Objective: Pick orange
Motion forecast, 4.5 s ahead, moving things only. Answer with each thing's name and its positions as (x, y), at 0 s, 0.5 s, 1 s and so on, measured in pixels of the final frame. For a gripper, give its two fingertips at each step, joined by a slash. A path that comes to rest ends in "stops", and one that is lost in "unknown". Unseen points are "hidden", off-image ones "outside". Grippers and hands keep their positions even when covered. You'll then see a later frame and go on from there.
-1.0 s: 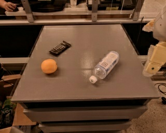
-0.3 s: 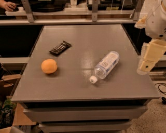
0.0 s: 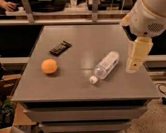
orange: (49, 66) (49, 66) (49, 66) (49, 66) (49, 66) (49, 66) (49, 66) (49, 65) (47, 63) (47, 60)
robot gripper with yellow fingers: (130, 71)/(121, 24) (117, 69)/(104, 21) (108, 68)/(94, 19) (87, 68)/(71, 26) (69, 71)/(51, 35) (61, 74)/(42, 44) (56, 75)/(38, 50) (55, 74)/(41, 54) (53, 69)/(45, 58) (53, 66)/(45, 55)

